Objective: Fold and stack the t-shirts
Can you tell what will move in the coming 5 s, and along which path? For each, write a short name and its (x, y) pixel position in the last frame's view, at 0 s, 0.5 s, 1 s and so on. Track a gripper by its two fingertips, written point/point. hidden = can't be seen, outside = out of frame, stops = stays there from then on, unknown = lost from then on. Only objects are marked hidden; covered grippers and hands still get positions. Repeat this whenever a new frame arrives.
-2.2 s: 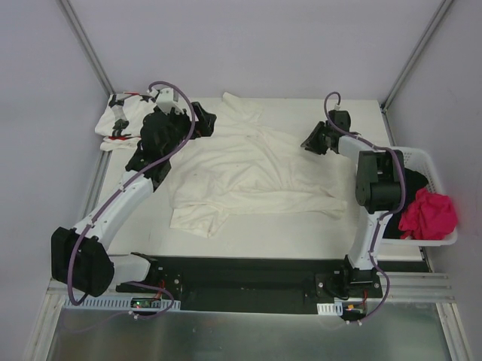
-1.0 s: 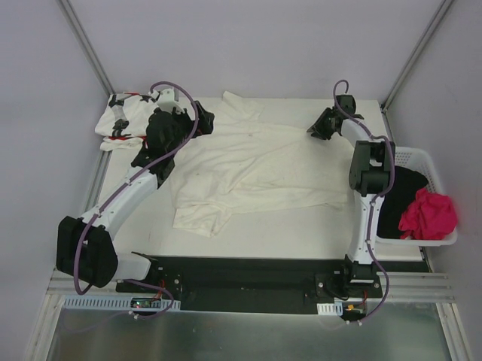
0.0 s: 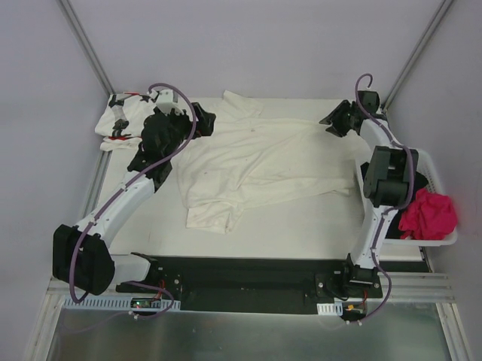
white t-shirt: (254, 158) (254, 158) (254, 158) (247, 158) (240, 159) stops
robot's left gripper: (189, 115)/(214, 114) (222, 127)/(241, 125) (235, 133)/(247, 124) (221, 139)/(230, 125) (188, 133)/(197, 117) (183, 122)/(192, 106) (232, 144)/(245, 135) (247, 157)/(261, 152) (235, 144)/(255, 147) (228, 152)/(250, 157) (224, 138)/(235, 127)
robot's right gripper: (321, 123)/(326, 129) (297, 138)/(302, 144) (304, 127)/(310, 132) (321, 120)/(327, 126) (327, 121)/(333, 127) (323, 135)/(328, 142) (314, 156)/(321, 162) (330, 166)/(337, 172) (332, 178)/(340, 183) (314, 178)/(322, 181) (313, 162)/(322, 166)

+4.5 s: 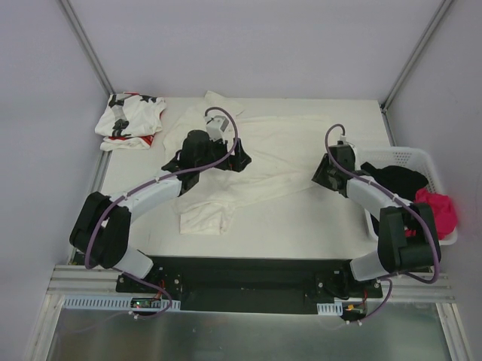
white t-shirt: (239, 159) (239, 159) (235, 160) (224, 162) stops
robot's left gripper: (229, 152)/(250, 157) (224, 138)/(236, 126) (223, 140)/(226, 125) (187, 146)/(191, 129) (191, 131)/(198, 117) (201, 94)/(222, 97) (195, 108)/(218, 110) (195, 109)/(218, 112) (200, 113)/(223, 116) (204, 145)/(229, 148) (194, 173)/(220, 179)
robot's right gripper: (314, 178)/(323, 182) (313, 162)/(322, 166) (316, 160)/(325, 164) (321, 158)/(330, 163) (321, 163)/(330, 168) (317, 177)/(326, 182) (318, 175)/(326, 179) (318, 172)/(324, 176) (321, 173)/(321, 173) (321, 167)/(321, 167) (321, 165)/(321, 165)

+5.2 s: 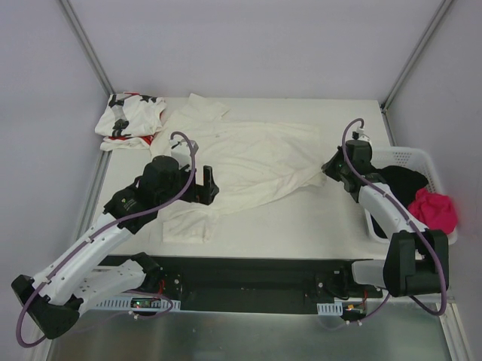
robot's right gripper: (324, 167)/(324, 167) (324, 172)/(325, 173) (325, 177)/(328, 179) (325, 188)/(329, 190) (324, 186)/(329, 189) (323, 182)/(328, 185) (324, 182)/(329, 185) (324, 187)/(330, 190) (325, 187)/(329, 189) (325, 185)/(328, 187) (327, 185)/(327, 185)

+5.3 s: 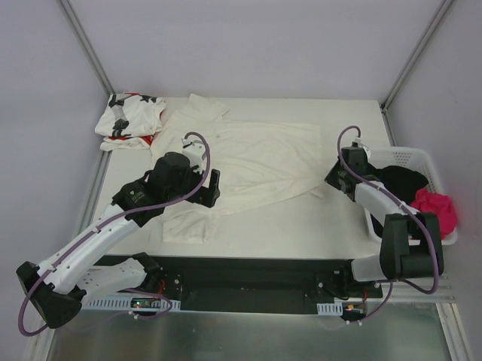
robot's left gripper: (193, 182)/(219, 193) (191, 187)/(217, 198) (188, 192)/(215, 201) (189, 208)/(215, 214) (160, 220)/(188, 211) (156, 244)/(180, 228) (159, 247)/(180, 228) (156, 245)/(175, 224) (158, 237)/(176, 220) (165, 237)/(182, 222) (175, 235)/(180, 231)
robot's right gripper: (329, 178)/(329, 178) (323, 171)/(323, 171) (327, 179)/(327, 179) (328, 183)/(328, 183) (329, 181)/(329, 181) (334, 182)/(334, 182) (336, 182)/(336, 182) (340, 184)/(340, 184) stops

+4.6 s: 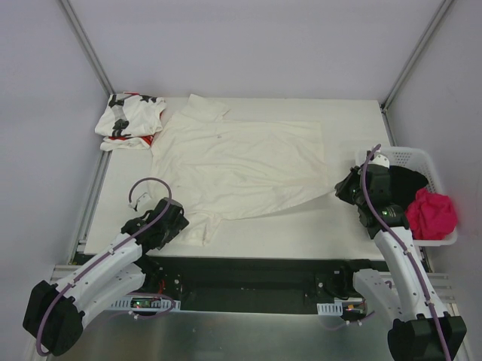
robot's left gripper: (167, 237)/(184, 223) (176, 235)/(180, 231) (176, 236)/(184, 230) (174, 239)/(180, 235) (175, 239)/(178, 237) (176, 239)/(177, 238) (166, 208)/(167, 207) (150, 197)/(151, 197) (141, 187)/(142, 187) (144, 183)/(145, 183) (146, 181)/(147, 181)

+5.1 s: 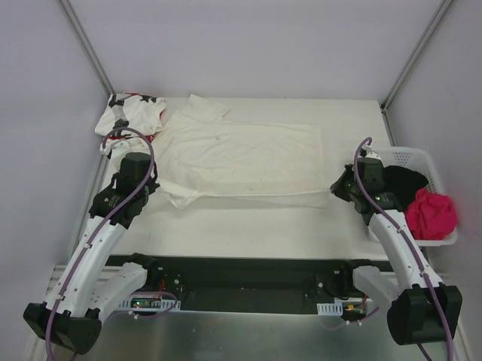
robot's left gripper: (145, 181)/(146, 180) (143, 177)/(144, 176) (144, 173)/(145, 173) (150, 170)/(151, 169) (151, 166)/(152, 166) (153, 166)/(154, 165) (155, 165)/(156, 164) (157, 165)/(158, 165) (160, 163)/(161, 162) (163, 159)/(164, 159) (160, 157)/(176, 151)
robot's right gripper: (333, 186)/(333, 186) (332, 183)/(332, 183) (330, 178)/(330, 178) (331, 176)/(331, 176) (329, 174)/(329, 174) (328, 174)/(328, 174) (329, 173)/(329, 173) (328, 176)/(328, 176) (327, 174)/(327, 174) stops

